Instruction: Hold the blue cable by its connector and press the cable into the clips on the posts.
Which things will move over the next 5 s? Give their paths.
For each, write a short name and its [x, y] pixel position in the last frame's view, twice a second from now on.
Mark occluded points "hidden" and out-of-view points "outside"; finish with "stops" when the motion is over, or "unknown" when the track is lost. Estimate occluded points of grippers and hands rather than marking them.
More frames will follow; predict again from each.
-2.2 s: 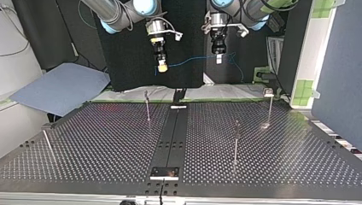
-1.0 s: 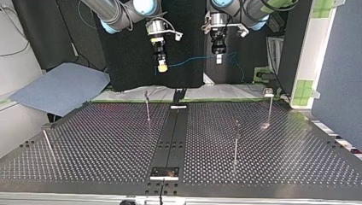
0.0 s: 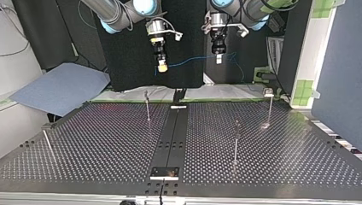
robot's left gripper: [219, 62] [219, 62] [219, 62] [219, 62] [219, 62] [219, 63] [219, 63] [219, 52] [220, 51] [223, 56] [224, 73]
robot's right gripper: [163, 67] [163, 67] [163, 67] [163, 67] [163, 67] [163, 67] [163, 67] [157, 61] [156, 57] [160, 69] [167, 79]

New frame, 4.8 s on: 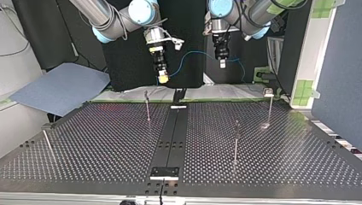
blue cable: [209, 58] [212, 65] [217, 72] [219, 80] [222, 88] [224, 95] [224, 101] [226, 104] [227, 107] [228, 110] [229, 114]
robot's left gripper: [223, 66] [228, 81] [234, 85] [236, 88] [236, 92] [241, 102] [242, 109] [243, 110] [244, 111] [247, 116] [248, 119]
robot's right gripper: [164, 77] [170, 80] [173, 88] [176, 97] [184, 102] [182, 107] [179, 114] [181, 120] [181, 122] [182, 123] [180, 126]

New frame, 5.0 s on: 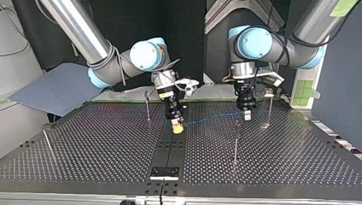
blue cable: [229, 114] [229, 115] [231, 116] [232, 118] [234, 121] [234, 119] [235, 121] [233, 124] stops
robot's left gripper: [248, 119] [249, 119] [253, 121] [255, 125] [257, 131] [257, 138] [257, 146] [256, 149] [258, 147] [263, 147] [264, 139]
robot's right gripper: [180, 126] [178, 127] [177, 128] [178, 129] [178, 129] [178, 130] [174, 134] [170, 139] [158, 141] [163, 140] [165, 141]

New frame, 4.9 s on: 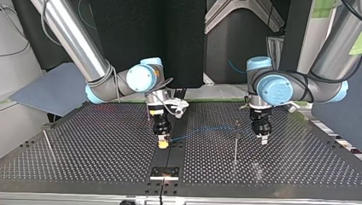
robot's left gripper: [263, 140] [260, 128] [241, 114] [235, 112] [240, 116] [240, 116] [239, 120] [227, 118] [227, 126] [225, 136] [227, 140]
robot's right gripper: [165, 141] [166, 139] [171, 135] stops

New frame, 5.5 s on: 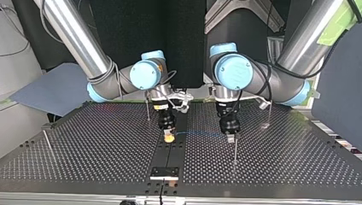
blue cable: [230, 129] [228, 126] [226, 122] [223, 118] [219, 114] [216, 110] [214, 108] [211, 105] [210, 103] stops
robot's left gripper: [231, 141] [226, 139] [209, 125] [201, 116] [193, 107] [185, 101] [180, 97] [175, 92] [173, 88] [169, 88] [167, 91]
robot's right gripper: [171, 134] [169, 131] [162, 120] [155, 110] [149, 101] [144, 93] [141, 87] [135, 82] [133, 84] [132, 85] [128, 87]

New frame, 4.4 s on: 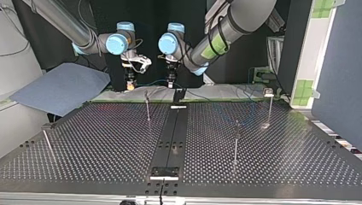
blue cable: [209, 102] [208, 103] [206, 104] [205, 105] [204, 107] [203, 109] [202, 109] [202, 111] [201, 113] [201, 115] [200, 117]
robot's left gripper: [170, 87] [167, 91] [167, 91] [162, 93] [160, 96] [159, 97] [158, 98] [158, 99] [157, 105] [158, 109] [161, 112]
robot's right gripper: [132, 85] [129, 87] [126, 86] [123, 90] [123, 93] [119, 95] [116, 96] [115, 97] [115, 99] [113, 102] [112, 105]

